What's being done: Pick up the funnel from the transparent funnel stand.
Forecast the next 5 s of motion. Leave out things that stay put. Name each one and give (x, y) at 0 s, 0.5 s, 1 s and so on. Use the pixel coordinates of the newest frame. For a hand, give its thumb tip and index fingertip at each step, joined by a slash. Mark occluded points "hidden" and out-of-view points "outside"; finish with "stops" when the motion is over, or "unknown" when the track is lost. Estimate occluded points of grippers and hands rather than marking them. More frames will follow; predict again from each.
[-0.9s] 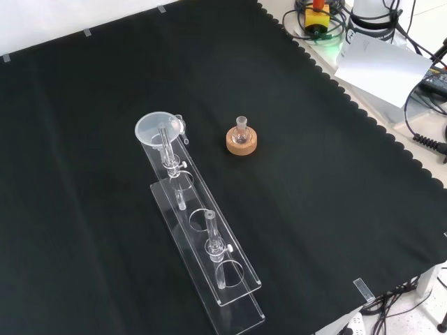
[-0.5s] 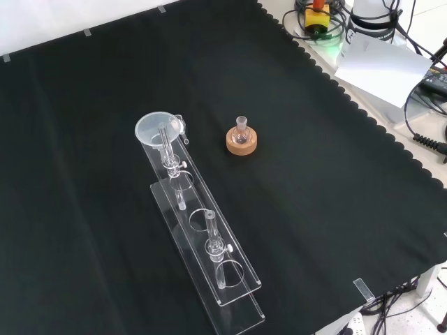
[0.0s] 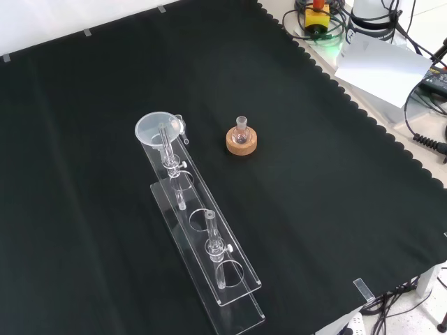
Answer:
white five-fingered robot hand: outside outside outside (196, 27)/(144, 20) (193, 66)/(133, 64) (201, 100)/(130, 103) (198, 119)/(125, 128) (200, 126)/(128, 137) (197, 127)/(126, 140) (193, 130)/(123, 144) (192, 130)/(122, 143)

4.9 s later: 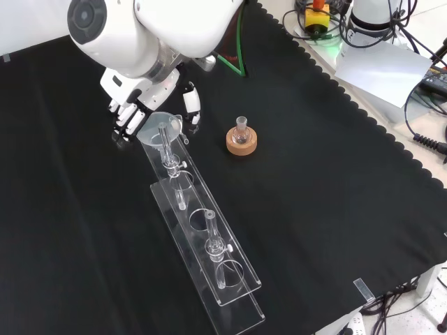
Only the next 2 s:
translucent plastic funnel: (158, 136) (160, 123) (162, 110) (163, 97) (178, 60)
white five-fingered robot hand: (192, 133)/(122, 147) (194, 120)/(125, 131) (195, 108)/(129, 116) (197, 96)/(132, 100) (212, 62)/(145, 61)

